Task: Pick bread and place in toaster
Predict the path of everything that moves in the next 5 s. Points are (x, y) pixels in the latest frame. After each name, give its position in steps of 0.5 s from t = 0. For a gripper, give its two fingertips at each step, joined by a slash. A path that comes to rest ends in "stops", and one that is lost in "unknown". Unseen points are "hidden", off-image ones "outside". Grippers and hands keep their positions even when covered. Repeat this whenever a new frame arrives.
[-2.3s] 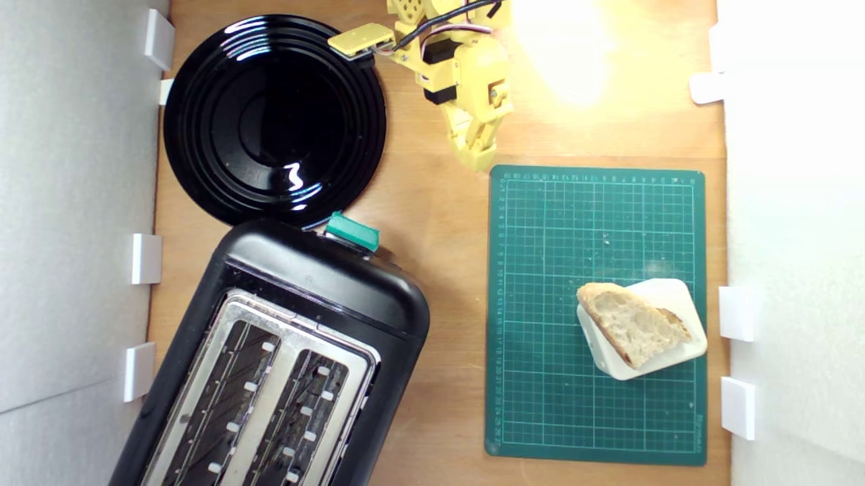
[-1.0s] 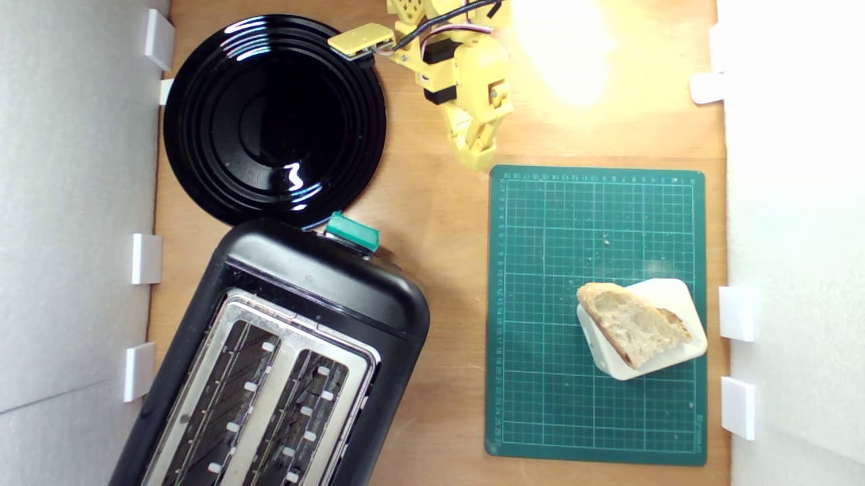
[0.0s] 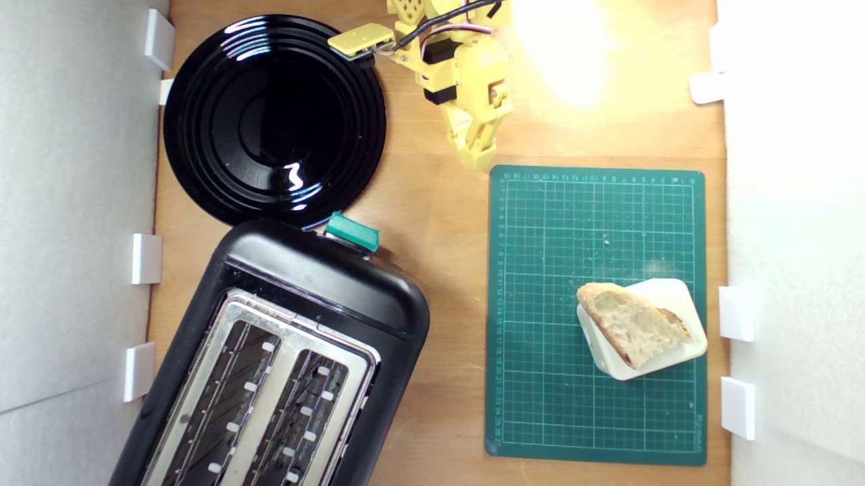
yellow robot gripper: (474, 166)/(484, 169) (474, 166)/(484, 169) (480, 171)/(489, 173) (492, 193)/(502, 195) (509, 214)/(519, 217) (549, 207)/(561, 209) (546, 215)/(558, 217) (545, 222)/(574, 229) (537, 235)/(570, 249) (542, 246)/(578, 264) (561, 257)/(601, 275)

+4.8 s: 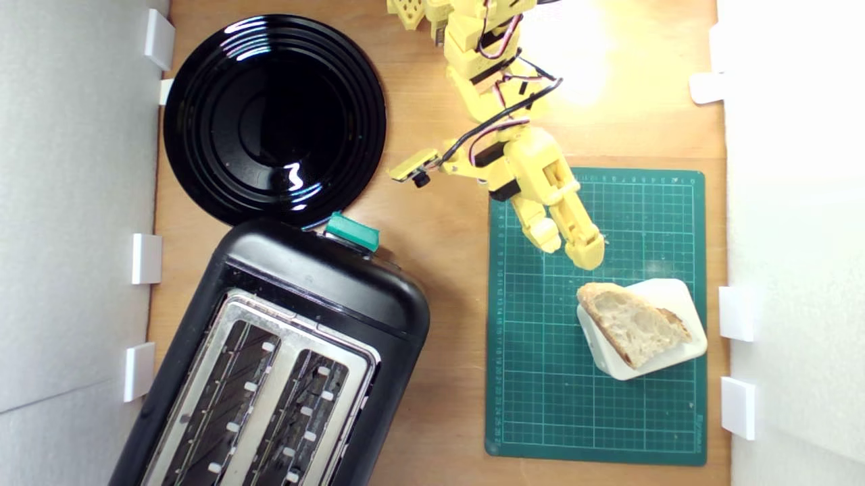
yellow robot gripper: (553, 250)/(591, 267) (570, 266)/(612, 283) (576, 277)/(616, 293) (583, 285)/(628, 302) (586, 290)/(629, 307) (588, 294)/(624, 308) (588, 296)/(616, 306) (589, 298)/(616, 308) (589, 298)/(616, 308) (587, 296)/(614, 305) (572, 283)/(605, 290)

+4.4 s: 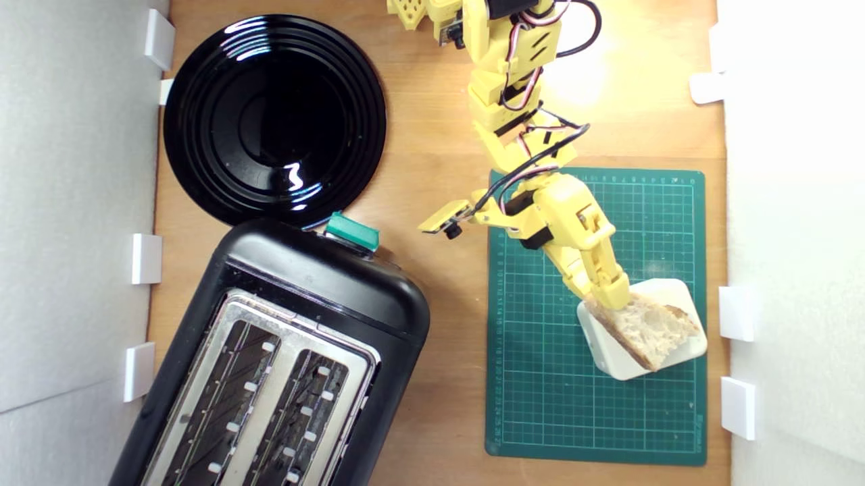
slice of bread: (642, 325) (629, 319) (617, 313) (598, 309) (551, 316) (435, 308) (308, 293) (265, 308) (246, 305) (231, 299) (228, 303)
yellow robot gripper: (589, 298)/(616, 308) (575, 285)/(607, 293) (561, 272)/(598, 279) (541, 260)/(584, 265) (494, 249)/(549, 254) (393, 231)/(447, 245) (283, 212)/(333, 236) (245, 233)/(290, 264) (229, 234)/(273, 268) (216, 230)/(262, 265) (211, 237)/(256, 271)

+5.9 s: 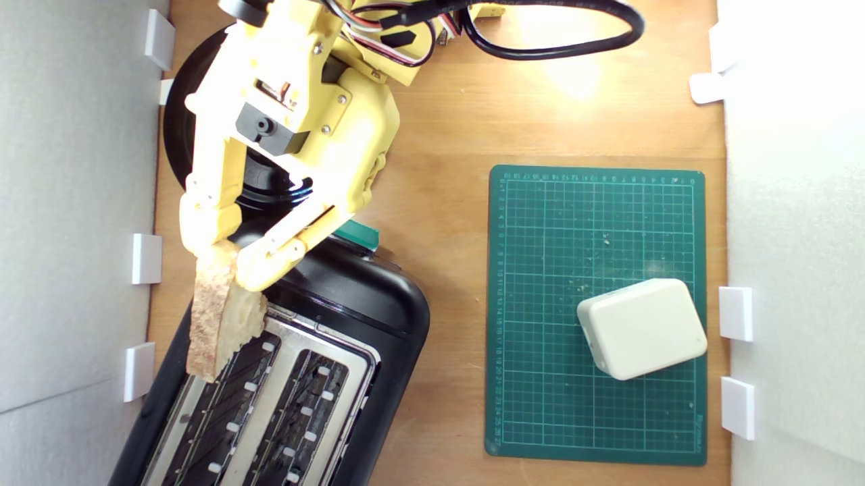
slice of bread: (226, 315) (227, 320) (229, 343) (226, 352) (232, 366) (242, 374) (236, 375) (235, 375) (241, 374) stops
yellow robot gripper: (205, 255)/(249, 286) (207, 264)/(249, 294) (209, 288)/(252, 319) (205, 299)/(249, 329) (211, 323)/(254, 350) (220, 339)/(261, 364) (215, 339)/(255, 367) (187, 322)/(254, 368) (183, 316)/(265, 371) (231, 286)/(310, 327) (304, 245)/(363, 270)

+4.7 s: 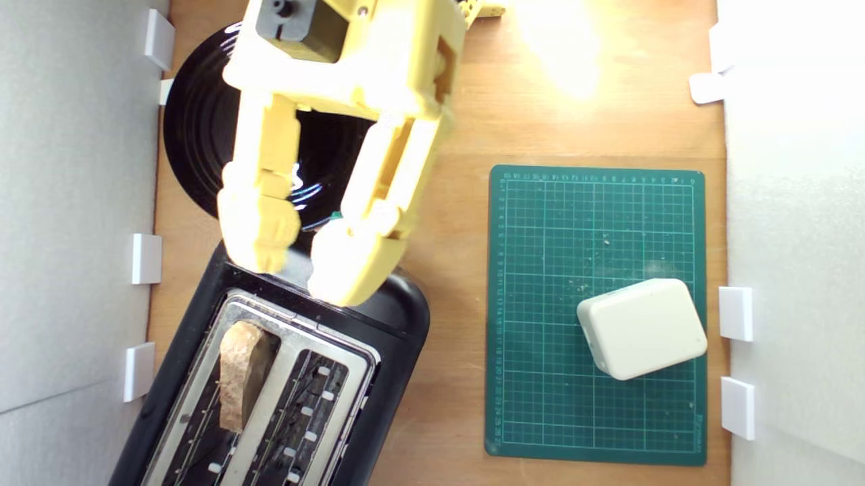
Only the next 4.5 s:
yellow robot gripper: (258, 267)/(334, 300) (334, 230)/(382, 251) (411, 194)/(431, 202) (439, 177)/(453, 182) (446, 158)/(458, 162) (454, 161)/(466, 166) (469, 163)/(480, 167) (484, 158)/(494, 162) stops

